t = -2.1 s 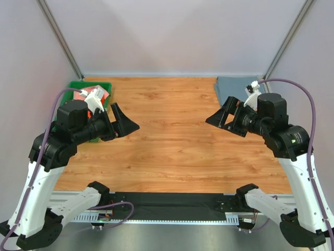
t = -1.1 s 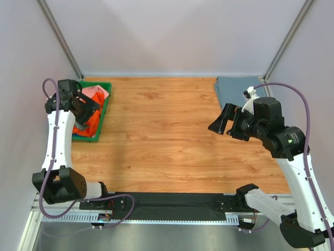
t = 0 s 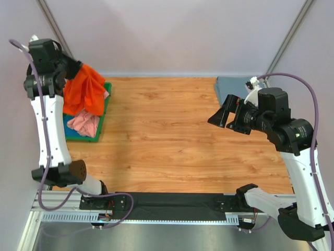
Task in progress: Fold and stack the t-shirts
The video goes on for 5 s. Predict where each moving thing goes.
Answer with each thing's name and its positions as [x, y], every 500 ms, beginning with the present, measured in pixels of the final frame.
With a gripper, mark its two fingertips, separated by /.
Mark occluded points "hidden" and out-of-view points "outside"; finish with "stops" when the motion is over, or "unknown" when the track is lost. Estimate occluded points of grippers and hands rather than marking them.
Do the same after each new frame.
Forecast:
orange t-shirt: [84, 91] [148, 115] [192, 147] [194, 146] [192, 146] [187, 145] [182, 144] [179, 143] [175, 135] [174, 123] [180, 118]
robot's left gripper: [82, 63]/[82, 63] [178, 136]/[183, 134] [144, 148]/[155, 142] [148, 158]/[158, 154] [158, 156]/[163, 155] [158, 132]/[158, 132] [151, 133]/[151, 133] [145, 134]/[145, 134] [128, 109]/[128, 109] [122, 112]/[122, 112] [129, 105]/[129, 105]
robot's right gripper: [209, 120]/[226, 125] [212, 123]/[229, 132] [205, 150]/[221, 156] [208, 170]/[222, 175] [211, 185]/[224, 191] [220, 175]/[220, 175] [197, 179]/[204, 180] [200, 195]/[203, 196] [210, 147]/[210, 147] [229, 122]/[229, 122] [243, 97]/[243, 97]

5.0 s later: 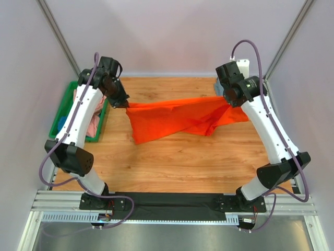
orange t-shirt: [180, 117] [173, 136] [171, 135] [171, 134] stops
robot's left gripper: [128, 107]/[128, 107] [124, 136]/[124, 136] [131, 132]/[131, 132] [132, 121]/[137, 120] [129, 147]/[133, 145] [136, 153]/[140, 151] [134, 154]/[138, 151] [136, 152]/[137, 151] [133, 146]/[133, 146] stops
robot's right gripper: [242, 100]/[242, 100] [225, 140]/[225, 140] [211, 151]/[211, 151] [206, 149]/[208, 148] [200, 150]/[205, 149] [203, 158]/[207, 157] [204, 158]/[208, 158] [205, 162]/[210, 161] [201, 164]/[207, 164] [197, 167]/[201, 167] [199, 168]/[199, 168]

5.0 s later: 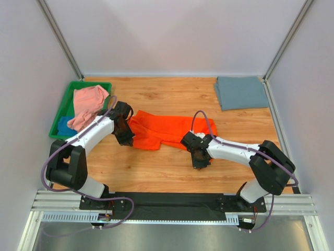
orange t-shirt: [172, 133] [168, 129] [165, 136] [153, 150] [161, 139] [181, 86] [174, 105] [173, 137] [174, 130] [174, 88] [165, 89]
robot's left gripper: [132, 145]/[132, 145] [123, 118]/[123, 118] [102, 118]/[102, 118] [102, 117]/[102, 117] [110, 106]/[110, 106] [105, 56]/[105, 56] [107, 122]/[107, 122] [104, 156]/[104, 156] [107, 131]/[107, 131] [96, 33]/[96, 33] [94, 79]/[94, 79]
robot's right gripper: [199, 168]/[199, 168] [211, 137]/[211, 137] [220, 127]/[220, 127] [209, 158]/[209, 158] [225, 126]/[225, 126] [267, 55]/[267, 55] [243, 126]/[243, 126] [228, 163]/[228, 163] [228, 144]/[228, 144] [246, 44]/[246, 44] [239, 92]/[239, 92]

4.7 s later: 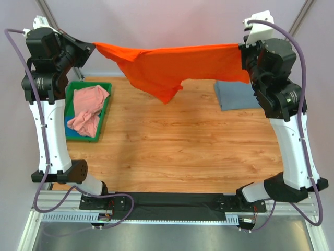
orange t-shirt: [173, 66] [162, 108] [166, 142] [166, 142] [166, 140] [167, 136] [174, 89] [181, 81] [179, 118] [175, 134] [174, 136]
robot's left gripper: [93, 45]/[93, 45] [104, 138]/[104, 138] [106, 156]/[106, 156] [110, 156]/[110, 156] [111, 139]/[111, 139] [113, 139]/[113, 139] [103, 48]/[103, 48] [96, 46]/[96, 46] [106, 129]/[106, 129] [103, 142]/[103, 142] [109, 141]/[109, 141]
robot's right gripper: [251, 47]/[251, 47] [232, 139]/[232, 139] [223, 159]/[223, 159] [220, 159]/[220, 159] [219, 149]/[219, 149] [220, 149]/[220, 149] [242, 60]/[242, 60] [262, 52]/[262, 52] [237, 139]/[237, 139] [225, 165]/[225, 165] [225, 168]/[225, 168]

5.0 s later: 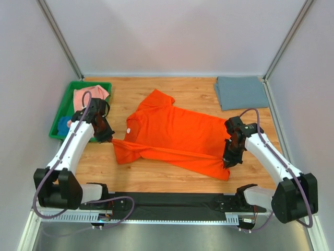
orange t-shirt: [174, 136] [175, 137] [176, 137] [176, 138] [176, 138] [176, 138] [176, 138] [178, 137] [182, 137] stops
robot's left gripper: [110, 141]/[110, 141] [122, 128]/[122, 128] [120, 132]/[120, 132] [118, 140]/[118, 140] [120, 137]/[120, 137] [123, 125]/[126, 125] [121, 133]/[126, 132] [124, 158]/[129, 156] [129, 166]/[134, 163] [131, 160]/[131, 160] [125, 147]/[125, 147]
robot's right gripper: [225, 167]/[225, 167] [226, 166]/[226, 166] [227, 165]/[227, 165] [226, 173]/[226, 173] [226, 172]/[226, 172] [227, 162]/[229, 163] [224, 162]/[227, 164] [223, 166]/[225, 167] [230, 165]/[233, 166] [233, 165]/[236, 165] [233, 165]/[236, 165]

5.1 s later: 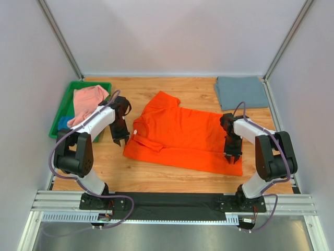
robot's left gripper: [121, 145]/[125, 144] [133, 137]/[139, 136] [134, 140]/[140, 139] [133, 137]/[139, 137] [138, 137]/[142, 136] [149, 115]/[153, 113] [131, 131]/[135, 129] [133, 132]/[137, 130] [134, 132]/[138, 130] [138, 134]/[142, 132] [138, 134]/[142, 132]
robot's right gripper: [230, 162]/[234, 162] [213, 147]/[217, 147] [204, 146]/[208, 146] [204, 146]/[208, 146] [204, 146]/[208, 146] [195, 144]/[199, 144] [161, 147]/[164, 145] [153, 150]/[156, 148] [154, 149]/[157, 146] [156, 151]/[160, 147] [158, 151]/[163, 146]

